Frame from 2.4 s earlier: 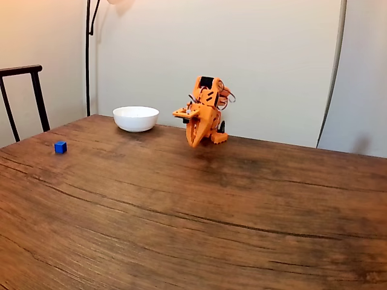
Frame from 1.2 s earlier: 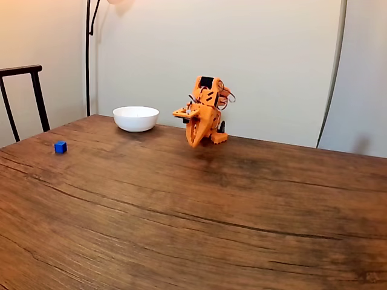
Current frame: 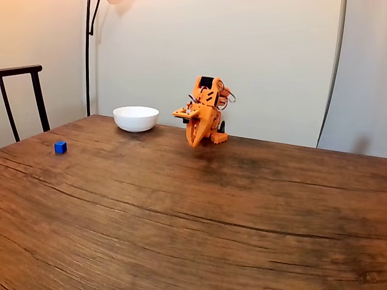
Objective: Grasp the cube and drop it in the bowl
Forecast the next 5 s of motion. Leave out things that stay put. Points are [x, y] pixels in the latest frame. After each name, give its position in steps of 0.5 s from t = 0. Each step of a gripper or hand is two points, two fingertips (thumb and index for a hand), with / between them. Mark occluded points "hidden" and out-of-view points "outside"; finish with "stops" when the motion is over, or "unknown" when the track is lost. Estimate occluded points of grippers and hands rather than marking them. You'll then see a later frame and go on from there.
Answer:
gripper: [191, 143]/[191, 143] [191, 143]/[191, 143] [191, 143]/[191, 143] [191, 143]/[191, 143] [191, 143]/[191, 143] [186, 135]/[185, 135] [163, 107]/[163, 106] [157, 73]/[157, 73] [136, 59]/[136, 59] [116, 66]/[116, 66] [97, 74]/[97, 74]

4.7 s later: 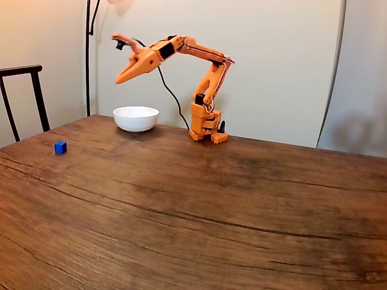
gripper: [108, 68]/[108, 68] [88, 80]/[88, 80] [61, 99]/[61, 99] [49, 96]/[48, 96] [45, 108]/[45, 106] [49, 126]/[49, 119] [42, 133]/[43, 125] [41, 144]/[42, 133] [42, 146]/[42, 137] [41, 146]/[41, 137] [42, 149]/[42, 143]

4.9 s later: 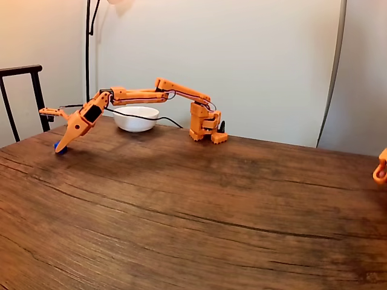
blue cube: [60, 147] [60, 149] [60, 149] [66, 123] [79, 100] [88, 79] [92, 75] [100, 71] [122, 73] [131, 89] [134, 106]
human hand: outside outside outside outside outside outside outside outside outside [383, 101]/[378, 109] [381, 114]/[375, 122]
gripper: [42, 148]/[42, 140] [42, 149]/[42, 145] [41, 148]/[41, 145] [47, 116]/[47, 115] [66, 101]/[67, 100] [72, 70]/[74, 71] [74, 67]/[76, 68] [84, 61]/[87, 62] [109, 65]/[112, 66] [118, 86]/[122, 86] [119, 105]/[123, 105]

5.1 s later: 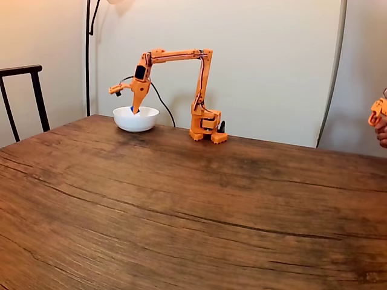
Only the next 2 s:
gripper: [120, 108]/[125, 108] [120, 103]/[132, 106] [137, 71]/[138, 72] [158, 71]/[158, 71] [178, 67]/[178, 67]

